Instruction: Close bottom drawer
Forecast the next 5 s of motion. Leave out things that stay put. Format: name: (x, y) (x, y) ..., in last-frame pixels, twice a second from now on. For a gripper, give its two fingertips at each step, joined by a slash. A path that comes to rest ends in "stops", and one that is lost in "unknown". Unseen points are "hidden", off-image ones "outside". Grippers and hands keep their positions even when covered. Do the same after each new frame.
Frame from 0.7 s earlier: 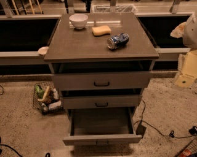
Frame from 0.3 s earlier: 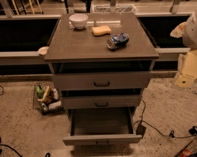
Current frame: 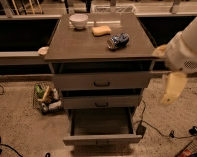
robot gripper with yellow fingers: (153, 54)/(161, 104) (133, 81)/(145, 126) (126, 89)/(139, 134) (118, 103)/(129, 145) (112, 115)/(122, 151) (107, 126)/(116, 156) (104, 132)/(113, 156) (101, 141)/(108, 156) (99, 152)/(104, 156) (98, 156)/(103, 156) (98, 156)/(103, 156)

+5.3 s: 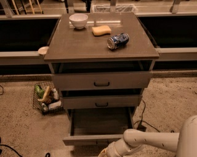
grey drawer with black handle: (102, 127) (102, 127) (102, 127) (102, 127) (102, 126) (102, 124) (101, 122) (101, 120) (101, 118) (101, 117) (101, 115)
robot gripper with yellow fingers: (98, 156)/(102, 156) (102, 156)/(105, 156) (106, 153)/(108, 156) (109, 147)/(111, 150) (111, 144)/(113, 146) (111, 141)/(113, 148) (112, 137)/(115, 150) (112, 132)/(118, 152) (113, 128)/(116, 147) (114, 128)/(116, 135) (116, 125)/(117, 132)

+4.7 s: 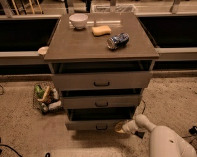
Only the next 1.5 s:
grey drawer with black handle: (101, 117) (101, 115) (101, 113) (101, 112)
robot gripper with yellow fingers: (115, 128)/(116, 131) (116, 124)/(117, 132) (117, 120)/(118, 133) (118, 117)/(118, 134)

